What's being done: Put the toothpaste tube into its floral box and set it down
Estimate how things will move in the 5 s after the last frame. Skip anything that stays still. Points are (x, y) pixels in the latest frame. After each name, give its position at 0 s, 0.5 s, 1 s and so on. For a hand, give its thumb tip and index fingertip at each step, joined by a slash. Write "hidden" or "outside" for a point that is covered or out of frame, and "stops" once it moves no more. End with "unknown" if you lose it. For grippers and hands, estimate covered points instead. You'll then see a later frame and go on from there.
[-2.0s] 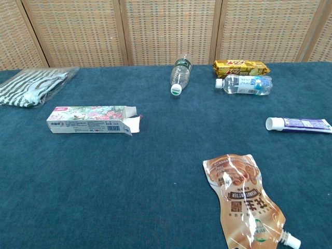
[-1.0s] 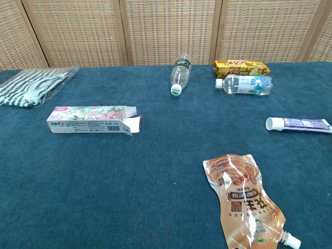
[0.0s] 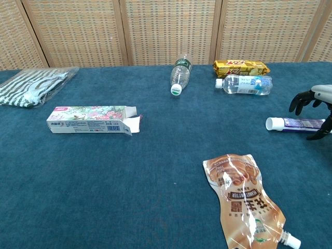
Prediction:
purple and white toothpaste tube: (299, 125) (299, 125) (300, 124) (302, 116) (310, 103) (319, 98) (324, 95) (327, 90) (330, 77) (329, 61) (325, 55)
floral toothpaste box: (92, 120) (92, 120) (92, 120) (92, 120) (92, 120) (92, 120) (89, 122) (98, 113) (127, 86) (170, 66) (203, 74)
left robot hand: outside outside outside outside (10, 98)/(41, 47) (60, 120)/(91, 77) (82, 133)/(107, 100) (94, 127)/(113, 96) (119, 102)/(142, 68) (157, 81)/(187, 48) (188, 88)/(220, 56)
right robot hand: (308, 139)/(290, 111) (305, 135)/(293, 116) (302, 130)/(297, 118) (304, 122)/(301, 110) (316, 110)/(312, 97) (327, 105)/(326, 92) (331, 101)/(331, 88) (331, 100)/(331, 87) outside outside outside

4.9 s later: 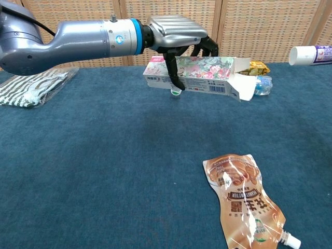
purple and white toothpaste tube: (325, 54) (322, 59) (317, 61) (320, 54) (312, 49) (301, 46) (298, 45) (297, 45) (293, 44) (265, 63) (256, 51)
floral toothpaste box: (198, 75) (220, 67) (228, 60) (223, 58) (228, 59) (239, 60) (253, 61) (259, 62) (267, 61) (269, 58) (260, 46)
left robot hand: (184, 89)/(215, 58) (206, 83)/(239, 48) (217, 78)/(248, 40) (211, 76)/(240, 39) (215, 76)/(244, 38) (225, 78)/(251, 39) (243, 81)/(260, 38) (252, 82)/(259, 41) (262, 79)/(262, 39) (269, 73)/(260, 36) (258, 63)/(250, 25)
right robot hand: outside (331, 64)/(331, 51) (329, 66)/(327, 51) (331, 58)/(331, 44) (322, 54)/(320, 39) (307, 53)/(305, 38) (317, 51)/(300, 36) (321, 47)/(305, 34) (330, 37)/(302, 21) outside outside

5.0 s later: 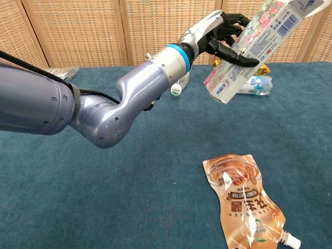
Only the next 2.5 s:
purple and white toothpaste tube: (256, 51) (190, 73) (156, 99) (136, 122) (135, 125) (135, 125)
floral toothpaste box: (260, 46) (196, 70) (161, 97) (140, 122) (139, 125) (139, 125)
left robot hand: (258, 63)/(250, 25) (189, 85)/(199, 46) (153, 112)/(168, 79) (132, 134)/(153, 106) (132, 113)/(160, 66) (53, 92)/(74, 29)

